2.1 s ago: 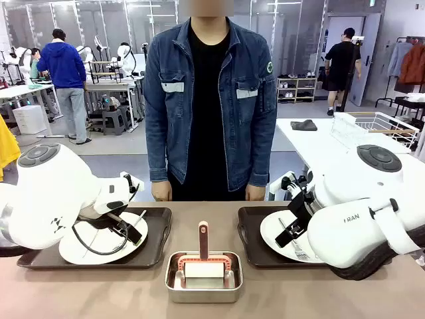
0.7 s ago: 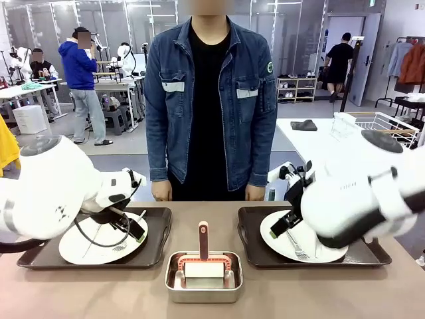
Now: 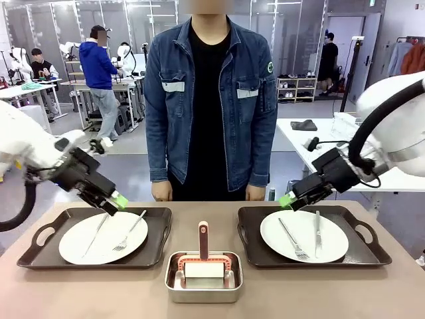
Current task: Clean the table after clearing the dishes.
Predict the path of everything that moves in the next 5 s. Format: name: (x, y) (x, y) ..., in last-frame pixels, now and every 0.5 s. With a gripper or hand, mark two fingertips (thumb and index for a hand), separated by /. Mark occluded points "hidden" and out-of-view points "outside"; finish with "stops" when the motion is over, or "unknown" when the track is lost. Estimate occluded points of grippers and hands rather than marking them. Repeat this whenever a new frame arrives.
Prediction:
dark brown tray: (310, 237) (310, 237) (310, 237) (310, 237) (310, 237) (310, 237) (294, 221) (287, 192) (292, 163) (305, 142) (312, 142)
white plate: (304, 237) (304, 237) (304, 237) (304, 237) (304, 237) (304, 237) (290, 219) (285, 190) (294, 161) (303, 141) (310, 140)
silver fork: (294, 241) (294, 241) (294, 241) (294, 241) (294, 241) (294, 241) (282, 223) (281, 194) (294, 164) (305, 142) (312, 142)
silver knife: (318, 234) (318, 234) (318, 234) (318, 234) (318, 234) (318, 234) (303, 216) (295, 188) (298, 159) (306, 139) (313, 138)
hand on the left: (170, 201)/(165, 206) (171, 201)/(166, 206) (183, 198)/(180, 203) (195, 195)/(195, 199) (212, 199)/(213, 205) (237, 216)/(234, 230) (236, 205)/(231, 224) (250, 180)/(248, 200) (283, 155)/(284, 174) (306, 137)/(307, 153) (315, 140)/(317, 151)
hand on the right: (247, 200)/(252, 206) (248, 200)/(252, 206) (272, 194)/(278, 199) (296, 188)/(304, 193) (332, 190)/(340, 196) (363, 210)/(369, 224) (340, 194)/(345, 212) (314, 163)/(317, 179) (295, 136)/(294, 147) (292, 119)/(291, 126) outside
robot's left gripper: (122, 205)/(115, 212) (48, 189)/(60, 212) outside outside outside stops
robot's right gripper: (293, 209)/(284, 202) (346, 213)/(349, 191) outside outside outside outside outside outside outside (399, 181)/(391, 162) (309, 159)/(297, 157)

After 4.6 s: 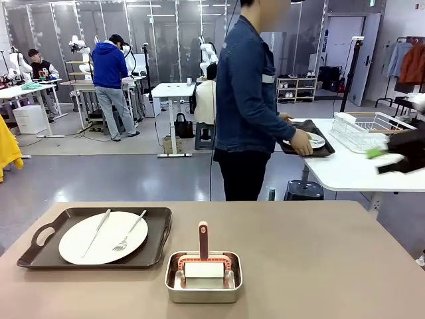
dark brown tray: (307, 142) (313, 142) (319, 142) (320, 142) (320, 142) (320, 142) (320, 142) (320, 142) (320, 142) (320, 142) hidden
white plate: (305, 140) (311, 140) (318, 140) (319, 140) (319, 140) (319, 140) (319, 140) (319, 140) (319, 140) hidden hidden
silver fork: (307, 142) (313, 142) (319, 142) (320, 142) hidden hidden hidden hidden hidden hidden hidden
silver knife: (308, 138) (315, 139) (321, 139) (323, 139) hidden hidden hidden hidden hidden hidden hidden
hand on the left: (310, 138)/(311, 152) (316, 140)/(318, 151) (322, 142)/(325, 150) (320, 139)/(318, 144) outside outside outside outside outside outside outside
robot's right gripper: (379, 172)/(370, 156) (291, 158)/(279, 162) (227, 182)/(223, 204) (205, 205)/(207, 229) (193, 205)/(195, 231) (195, 211)/(197, 237) (201, 211)/(201, 237) (208, 214)/(208, 238) (207, 222)/(206, 245) (202, 229)/(200, 253) (202, 242)/(201, 249)

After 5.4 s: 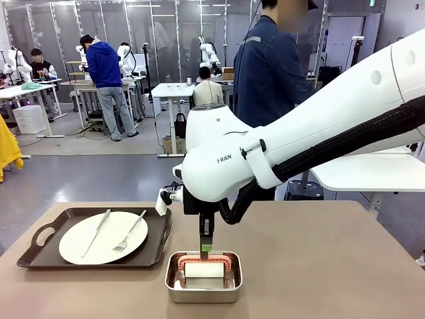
pink lint roller: (204, 260) (207, 251) (217, 242) (231, 238) (244, 235) (255, 235) (265, 235) (276, 238) (287, 242) (298, 247) (330, 246)
silver fork: hidden hidden hidden hidden (309, 104) (309, 106) (310, 109) (319, 113) (333, 117) (347, 122) (348, 123)
hand on the left: outside outside outside outside (306, 107)/(304, 114) (308, 110)/(306, 117) (309, 113)/(308, 121) (319, 115)/(317, 123) (334, 116)/(333, 124) (349, 116)/(348, 124) (332, 137)/(330, 144)
robot's right gripper: (207, 246)/(206, 248) (207, 240)/(206, 245) (233, 217)/(231, 222) (260, 229)/(256, 230) (258, 228)/(255, 229) (262, 230)/(259, 229) (289, 226)/(286, 222) (282, 236)/(279, 232) (287, 243)/(284, 239) (312, 242)/(308, 238) (347, 237)/(341, 235)

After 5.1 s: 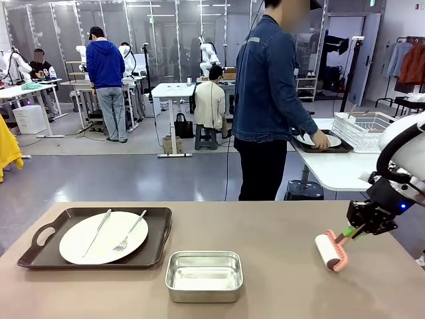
pink lint roller: (337, 246) (367, 233) (369, 225) (371, 218) (374, 211) (323, 206) (272, 201) (219, 215) (197, 228) (196, 239) (196, 257)
white plate: (319, 140) (310, 132) (312, 128) (315, 124) (317, 120) hidden hidden hidden hidden hidden hidden
dark gray cloth: hidden (310, 104) (315, 106) (319, 108) (323, 110) hidden hidden hidden hidden hidden hidden
hand on the left: (329, 141)/(326, 148) (323, 132)/(323, 139) (321, 127)/(319, 134) (318, 122)/(315, 128) (315, 116)/(311, 123) outside outside outside outside outside outside
hand on the right: outside (305, 98)/(303, 104) (309, 101)/(308, 106) (313, 105)/(313, 109) (317, 109)/(318, 112) outside outside outside outside outside outside
robot's right gripper: (353, 237)/(347, 234) (379, 223)/(373, 221) (387, 198)/(380, 197) (388, 201)/(381, 200) (388, 200)/(381, 199) (380, 194)/(374, 193) (293, 176)/(289, 179) (220, 198)/(217, 203) (202, 211)/(199, 217) (197, 222)/(195, 228) (198, 241)/(196, 247)

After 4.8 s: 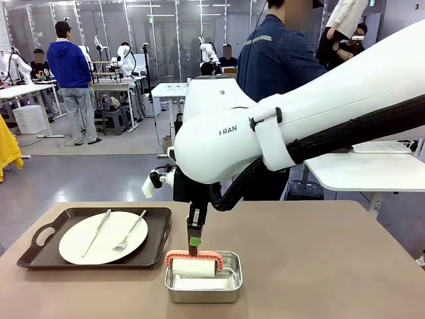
pink lint roller: (194, 257) (198, 257) (203, 257) stops
hand on the left: outside outside outside outside outside outside (182, 184)/(177, 191) (191, 197)/(186, 200) (195, 200)/(191, 206) (164, 200)/(160, 206) (159, 201)/(155, 207)
hand on the right: outside outside outside outside outside (277, 166)/(276, 172) (272, 182)/(274, 188) (276, 199)/(280, 204) (276, 200)/(281, 205) (239, 200)/(244, 206) (240, 200)/(244, 207)
robot's right gripper: (196, 238)/(194, 244) (202, 243)/(201, 248) (208, 241)/(207, 247) (211, 229)/(207, 247) (210, 224)/(205, 244) (210, 224)/(205, 245) (210, 224)/(205, 245) (209, 222)/(204, 241) (242, 210)/(236, 215) (294, 215)/(295, 205) (407, 240)/(412, 221)

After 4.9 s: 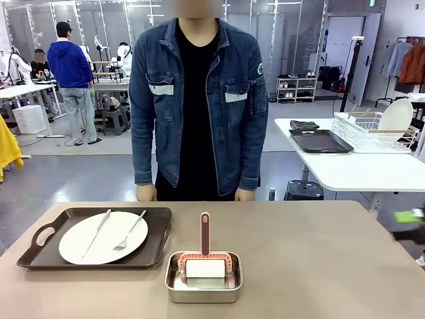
dark brown tray: (99, 239) (99, 239) (99, 239) (99, 239) (108, 230) (141, 206) (212, 178) (283, 150) (311, 139) (318, 137) (319, 139)
white plate: (104, 238) (104, 238) (104, 238) (104, 238) (112, 229) (144, 204) (214, 176) (284, 148) (308, 135) (315, 132) (318, 136)
silver fork: (129, 233) (129, 233) (129, 233) (129, 233) (137, 224) (165, 200) (224, 173) (284, 145) hidden hidden (317, 136)
silver knife: (96, 233) (96, 233) (96, 233) (96, 233) (105, 225) (137, 202) (210, 176) (284, 151) hidden hidden (319, 139)
hand on the left: (155, 201)/(150, 207) (167, 199)/(162, 205) (129, 197)/(126, 204) (70, 210)/(66, 223) (44, 211)/(41, 226) (85, 192)/(81, 206) (182, 170)/(181, 184) (280, 147)/(282, 162) (320, 136)/(320, 146) (330, 133)/(329, 141) (332, 138)/(332, 145)
hand on the right: (236, 200)/(241, 207) (249, 200)/(254, 206) (238, 198)/(242, 204) (193, 210)/(197, 223) (174, 210)/(177, 225) (198, 187)/(197, 200) (238, 157)/(238, 167) (278, 126)/(279, 135) outside outside outside
robot's left gripper: outside outside outside outside outside outside outside (55, 187)/(53, 205) (123, 182)/(113, 187) (153, 182)/(144, 173) (175, 179)/(170, 164)
robot's right gripper: (387, 235)/(392, 217) outside stops

